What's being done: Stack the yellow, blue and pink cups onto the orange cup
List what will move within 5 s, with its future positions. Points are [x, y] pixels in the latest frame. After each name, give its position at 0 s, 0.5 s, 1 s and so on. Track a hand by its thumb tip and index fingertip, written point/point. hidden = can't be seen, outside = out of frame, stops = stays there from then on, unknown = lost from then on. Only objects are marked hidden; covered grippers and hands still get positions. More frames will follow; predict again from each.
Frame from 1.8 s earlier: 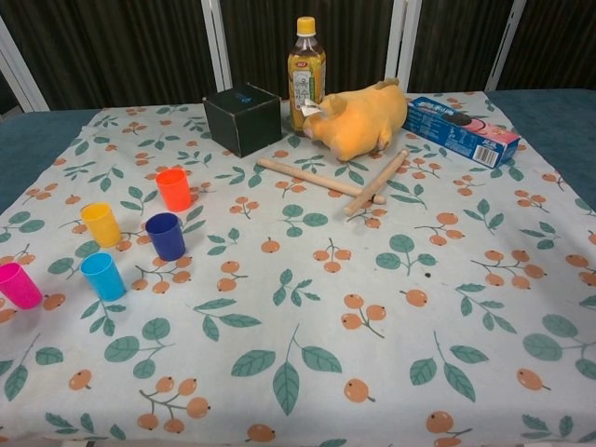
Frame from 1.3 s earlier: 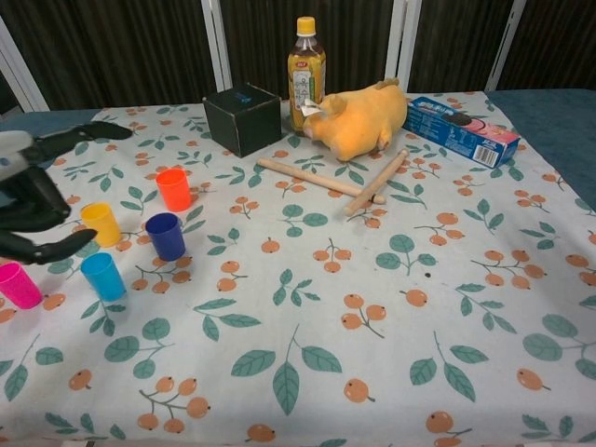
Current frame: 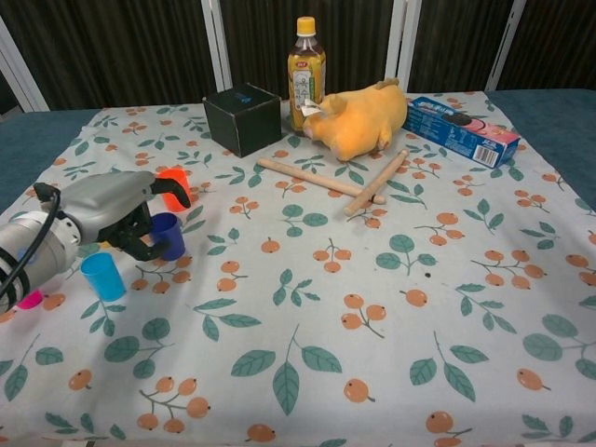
dark blue cup: [166, 237] [160, 236] [162, 192] [166, 142] [169, 169] [172, 180] [174, 188] stops
yellow cup: [101, 224] [101, 224] [101, 224] [101, 224] [101, 224] [101, 224] [101, 224] [100, 224] [100, 218] [118, 187] [162, 144]
five-fingered robot hand: [168, 244]/[188, 206] [154, 244]/[170, 216] [156, 200]/[166, 170] [163, 150]/[166, 119] [165, 176]/[174, 150] [135, 197]/[151, 157] [105, 217]/[126, 168] [101, 231]/[118, 202] [101, 223]/[112, 204] [119, 192]/[129, 172] [166, 149]/[173, 130]

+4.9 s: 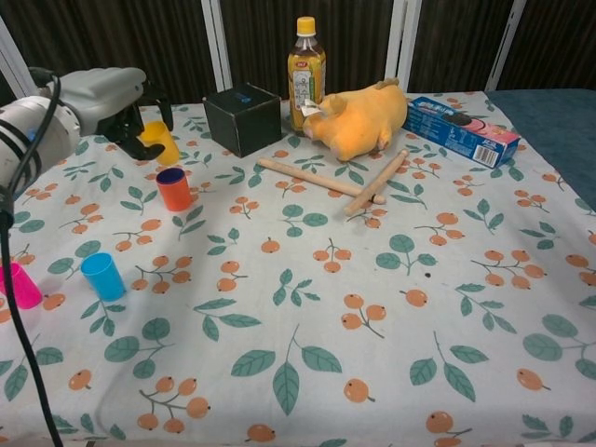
yellow cup: [159, 142] [172, 152] [172, 176] [173, 185] stops
light blue cup: [103, 277] [103, 277] [103, 277] [103, 277] [103, 277] [103, 277] [103, 277] [103, 272] [129, 208] [167, 142] [177, 141]
five-fingered robot hand: [163, 147]/[170, 129] [177, 156]/[183, 138] [175, 172]/[187, 132] [153, 210]/[180, 144] [119, 260]/[162, 182] [101, 287]/[137, 226] [98, 283]/[123, 250] [98, 278]/[116, 253] [126, 214]/[141, 191] [167, 147]/[177, 125] [180, 146]/[186, 125]

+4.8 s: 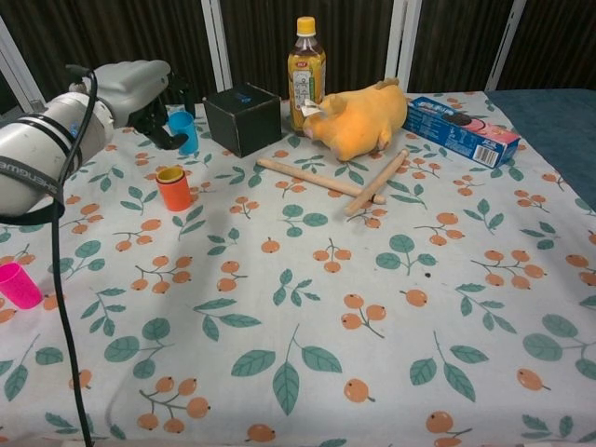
light blue cup: [183, 132] [168, 154] [173, 180] stops
pink cup: [18, 286] [18, 286] [18, 286] [18, 286] [18, 286] [18, 286] [18, 286] [17, 286] [30, 210] [126, 128] [155, 137]
five-fingered robot hand: [186, 138]/[193, 116] [170, 158]/[176, 139] [170, 174]/[184, 130] [118, 194]/[144, 124] [34, 265]/[70, 191] [10, 286]/[44, 240] [6, 292]/[33, 263] [5, 295]/[24, 273] [22, 217]/[39, 197] [122, 133]/[131, 112] [154, 143]/[158, 123]

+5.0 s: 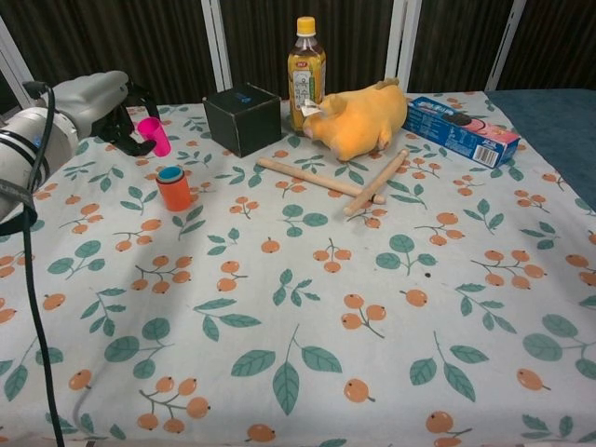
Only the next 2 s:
pink cup: [155, 137] [162, 161] [168, 175] [172, 183] [172, 183]
five-fingered robot hand: [154, 143]/[158, 123] [161, 169]/[166, 145] [160, 170]/[169, 120] [159, 170]/[170, 105] outside

